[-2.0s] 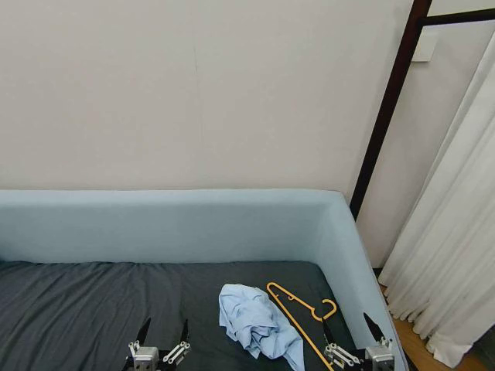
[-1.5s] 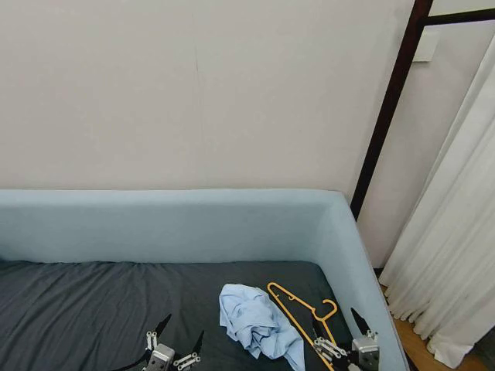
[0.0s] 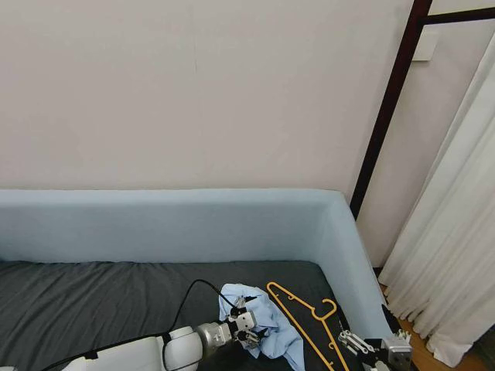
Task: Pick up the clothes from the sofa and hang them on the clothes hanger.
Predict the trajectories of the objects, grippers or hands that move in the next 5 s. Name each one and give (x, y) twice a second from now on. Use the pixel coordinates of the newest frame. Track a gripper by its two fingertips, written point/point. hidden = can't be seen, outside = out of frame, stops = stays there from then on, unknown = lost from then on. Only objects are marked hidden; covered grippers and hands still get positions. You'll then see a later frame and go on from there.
light blue shirt: (259, 323) (259, 323) (259, 323) (259, 322) (254, 313) (244, 292) (233, 271) (236, 297) (235, 321) (229, 322) (229, 322)
robot's left gripper: (255, 298)/(266, 326) (266, 303)/(275, 327) (270, 315)/(273, 324) (266, 319)/(266, 320) (256, 290)/(257, 291) (243, 229)/(244, 230) (236, 198)/(238, 199) (220, 213)/(221, 212) (205, 299)/(206, 298) (180, 308)/(184, 307) (153, 314)/(172, 310)
robot's right gripper: (382, 307)/(343, 307) (381, 307)/(342, 307) (384, 304)/(345, 304) (383, 303)/(344, 302) (385, 298)/(346, 297) (392, 291)/(353, 290) (390, 286)/(352, 285) (391, 284)/(353, 284) (382, 289)/(345, 292) (373, 291)/(337, 295) (356, 294)/(323, 300)

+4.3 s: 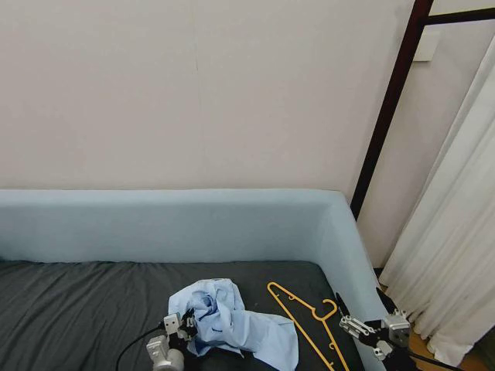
light blue shirt: (229, 322) (229, 322) (229, 322) (229, 322) (229, 322) (229, 322) (228, 322) (230, 318) (234, 311) (230, 312) (221, 320)
robot's left gripper: (190, 310)/(191, 310) (160, 310)/(172, 306) (156, 315)/(184, 313) (159, 321)/(187, 322) (140, 343)/(170, 343) (143, 340)/(172, 340) (141, 340)/(171, 339) (141, 339)/(170, 338) (146, 334)/(174, 333) (147, 327)/(176, 326) (146, 327)/(174, 325)
robot's right gripper: (376, 291)/(340, 295) (364, 291)/(330, 296) (346, 302)/(313, 310) (316, 304)/(288, 309) (262, 305)/(238, 312) (246, 306)/(223, 307) (230, 313)/(215, 314) (228, 310)/(227, 310) (244, 282)/(244, 282) (233, 233)/(233, 233) (241, 306)/(241, 306)

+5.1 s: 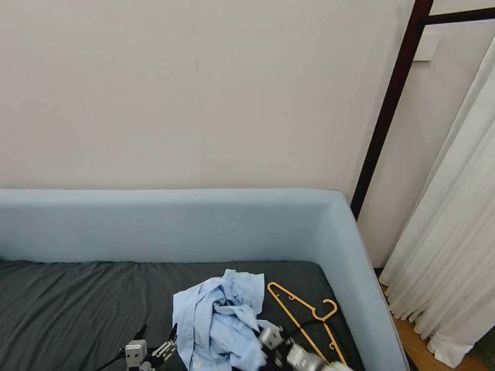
robot's left gripper: (146, 327)/(174, 324) (149, 321)/(176, 319) (157, 300)/(185, 304) (150, 312)/(177, 313) (171, 273)/(194, 287) (210, 244)/(221, 268) (255, 270)/(249, 295) (260, 282)/(249, 304) (265, 290)/(253, 311) (263, 298)/(253, 313) (259, 301)/(251, 314)
robot's right gripper: (253, 327)/(253, 327) outside outside outside (292, 337)/(269, 362) (314, 323)/(288, 341) (322, 344)/(293, 362) (321, 357)/outside (323, 361)/outside (327, 359)/outside (329, 359)/outside

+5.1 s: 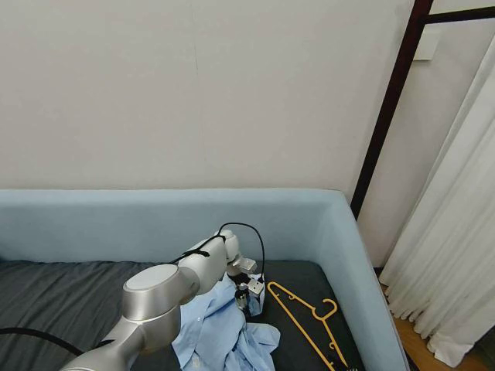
light blue shirt: (223, 326) (223, 326) (224, 325) (230, 312) (227, 305) (220, 311) (220, 320) (221, 325) stops
robot's left gripper: (257, 301)/(250, 314) (248, 305)/(247, 307) (255, 301)/(255, 301) (264, 251)/(264, 251) (228, 220)/(228, 220) (200, 233)/(200, 233) (182, 263)/(182, 264) (188, 270)/(188, 270) (190, 271)/(190, 271) (190, 273)/(190, 273) (192, 278)/(192, 278)
robot's right gripper: (330, 359)/outside (330, 358)/outside (330, 357)/outside (327, 349)/(297, 366) (323, 324)/(295, 338) (319, 319)/(292, 331) (309, 321)/(282, 331) (288, 328)/(267, 320) (282, 327)/(263, 317) (267, 329)/(255, 323) (262, 326)/(262, 326)

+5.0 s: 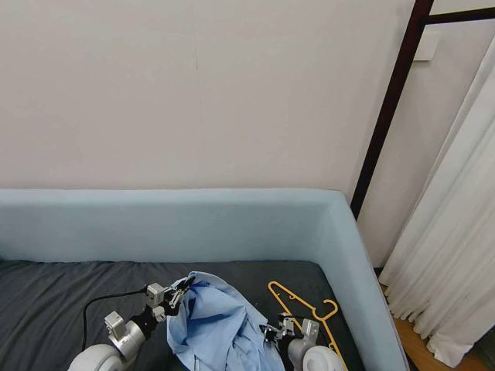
light blue shirt: (222, 328) (225, 327) (228, 309) (229, 264) (225, 237) (224, 234) (231, 258) (231, 290) (228, 313) (228, 320) (231, 323)
robot's left gripper: (192, 278)/(192, 278) (191, 276)/(191, 276) (182, 243)/(182, 243) (167, 187)/(167, 187) (165, 166)/(165, 166) (166, 171)/(166, 171) (157, 177)/(157, 177) (159, 208)/(159, 208) (169, 248)/(169, 248) (180, 264)/(180, 264) (189, 270)/(189, 270)
robot's right gripper: (262, 326)/(262, 326) (265, 314)/(265, 314) (271, 261)/(271, 261) (273, 185)/(272, 185) (273, 138)/(273, 138) (288, 161)/(288, 161) (314, 174)/(313, 174) (288, 202)/(288, 202) (270, 255)/(269, 255) (268, 267)/(268, 267) (268, 272)/(268, 272)

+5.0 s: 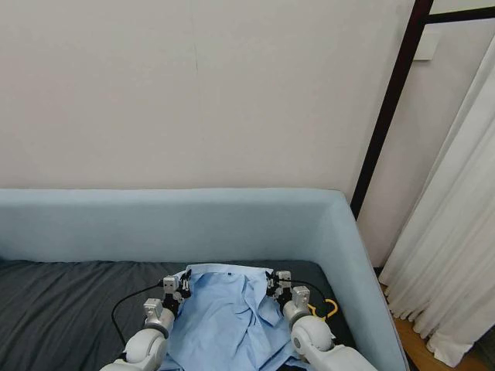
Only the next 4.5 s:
robot's left gripper: (189, 270)/(189, 270) (180, 266)/(187, 266) (165, 264)/(187, 266) (162, 280)/(188, 282) (173, 308)/(200, 312) (177, 307)/(204, 313) (176, 311)/(203, 316) stops
robot's right gripper: (268, 272)/(268, 272) (270, 270)/(262, 271) (288, 264)/(267, 266) (311, 277)/(286, 278) (337, 303)/(311, 304) (341, 315)/(317, 313) (343, 321)/(319, 318) (346, 325)/(322, 324) (338, 330)/(320, 332) (331, 330)/(326, 331)

